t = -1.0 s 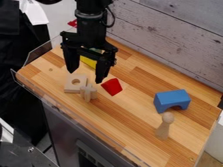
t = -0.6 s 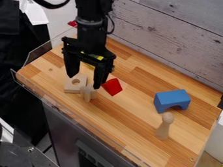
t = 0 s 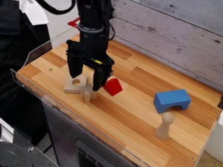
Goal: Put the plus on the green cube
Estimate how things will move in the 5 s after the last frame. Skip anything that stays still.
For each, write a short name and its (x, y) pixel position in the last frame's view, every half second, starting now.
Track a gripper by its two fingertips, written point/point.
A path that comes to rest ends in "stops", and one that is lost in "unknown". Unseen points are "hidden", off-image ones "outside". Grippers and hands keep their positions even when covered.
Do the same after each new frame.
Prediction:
wooden plus block: (89, 92) (88, 92) (87, 92) (84, 69) (85, 32) (89, 27) (91, 36) (94, 40) stops
black robot gripper: (74, 77)/(95, 91) (71, 86)/(92, 98) (73, 91)/(89, 100) (71, 71)/(85, 77) (71, 34)/(85, 39) (75, 29)/(89, 33) (77, 38)/(90, 43) (82, 42)/(95, 47) (82, 43)/(95, 47) (75, 36)/(96, 43) (71, 32)/(96, 41)

